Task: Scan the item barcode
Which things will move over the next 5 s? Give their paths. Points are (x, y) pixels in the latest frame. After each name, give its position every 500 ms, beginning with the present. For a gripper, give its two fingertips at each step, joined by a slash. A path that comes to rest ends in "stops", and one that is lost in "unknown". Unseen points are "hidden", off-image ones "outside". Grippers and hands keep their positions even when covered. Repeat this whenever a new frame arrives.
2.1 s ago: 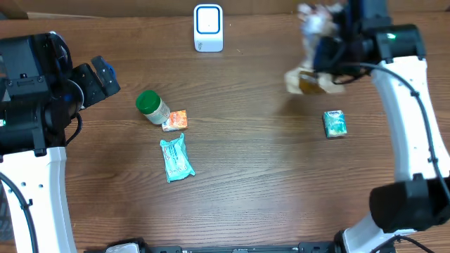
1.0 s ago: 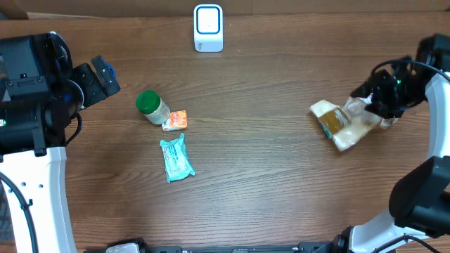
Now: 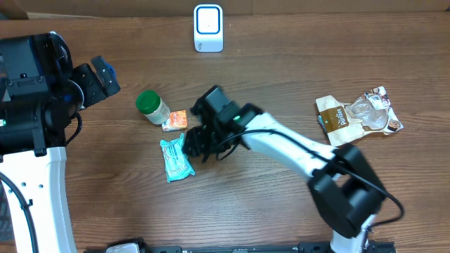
light blue wipes packet: (176, 159) (176, 159) (209, 139) (242, 119) (261, 108) (244, 120) (244, 120) (240, 121) (230, 118) stops
robot's right gripper: (184, 155)/(198, 152) (182, 167)/(191, 166) (194, 169)/(194, 169) (252, 127)/(253, 127) (260, 119)/(261, 118) (217, 153)/(232, 143) (267, 97)/(274, 99) (266, 124)/(266, 124) (225, 150)/(225, 150) (224, 136)/(225, 136) (260, 92)/(263, 92)

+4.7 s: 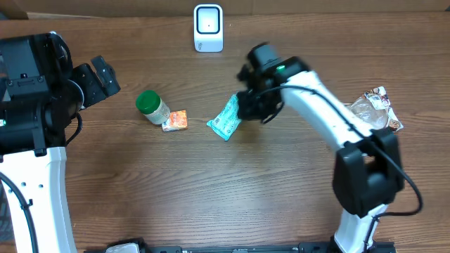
light blue wipes packet: (229, 117) (229, 117) (229, 117) (232, 122) (239, 129) (240, 129) (238, 129) (234, 130) (229, 130) (232, 119) (242, 89)
robot's right gripper: (240, 116)/(243, 116) (256, 79)/(258, 79) (237, 80)/(238, 80) (226, 102)/(226, 102) (242, 110)/(250, 110) (262, 109)/(276, 111) (254, 126)/(264, 127) (245, 129)/(251, 131) (244, 129)/(244, 129) (246, 111)/(246, 111) (269, 84)/(269, 84)

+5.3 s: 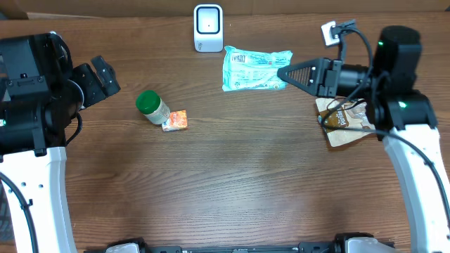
light blue wipes packet: (256, 69) (259, 69) (250, 56) hidden (226, 4) (219, 8) (214, 17) (213, 13) (231, 25) (274, 51) (318, 77)
robot's right gripper: (280, 74)/(280, 74) (282, 75)/(282, 75) (265, 60)/(265, 60) outside outside (223, 12)/(224, 12) (220, 19)/(220, 19) (220, 16)/(220, 16) (218, 21)/(218, 21) (261, 39)/(261, 39) (336, 81)/(337, 81)

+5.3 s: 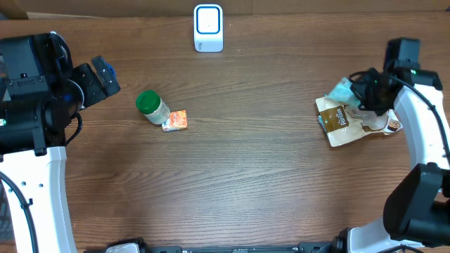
small orange packet: (175, 121) (175, 121) (175, 121) (175, 121) (175, 121) (174, 122) (192, 124) (209, 131) (213, 134) (212, 135) (210, 138)
jar with green lid: (153, 107) (153, 107) (153, 107) (153, 107) (153, 107) (152, 107) (156, 111) (159, 115) stops
robot's right gripper: (359, 96)/(359, 96) (355, 100)/(367, 114) (307, 81)/(321, 91) (204, 92)/(218, 95) (179, 118)/(191, 120) (182, 123)/(187, 124) (199, 127)/(199, 127) (215, 135)/(228, 136) (220, 124)/(234, 113) (217, 131)/(225, 123) (223, 135)/(223, 135)

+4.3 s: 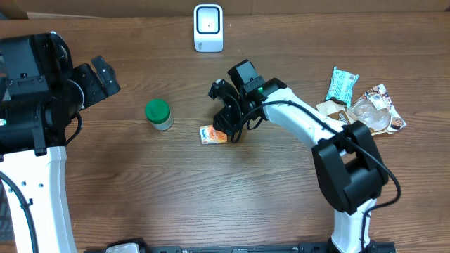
small orange packet: (213, 134) (211, 137) (212, 137) (218, 131) (220, 130) (221, 133) (225, 130) (233, 93) (241, 56) (237, 68) (230, 93)
robot's right gripper: (216, 128)/(227, 116) (221, 132)/(224, 129) (221, 135)/(221, 135) (229, 132)/(236, 133) (227, 131)/(240, 125) (227, 133)/(233, 130) (225, 133)/(225, 133) (234, 77)/(234, 77) (248, 67)/(248, 67) (246, 70)/(246, 70) (245, 95)/(245, 95)

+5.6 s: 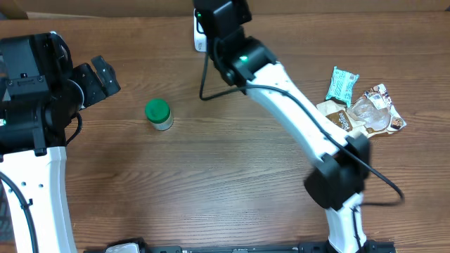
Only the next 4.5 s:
small orange packet: hidden (210, 9) (213, 21) (211, 13) (217, 18) (275, 56) (332, 94) (357, 114) hidden hidden
robot's right gripper: outside (218, 17)/(218, 17) (222, 22)/(222, 22) (220, 21)/(220, 21) (211, 21)/(211, 21) (270, 60)/(270, 60) (353, 95)/(353, 95) (354, 108)/(364, 116) (292, 77)/(309, 84) (237, 75)/(259, 77)

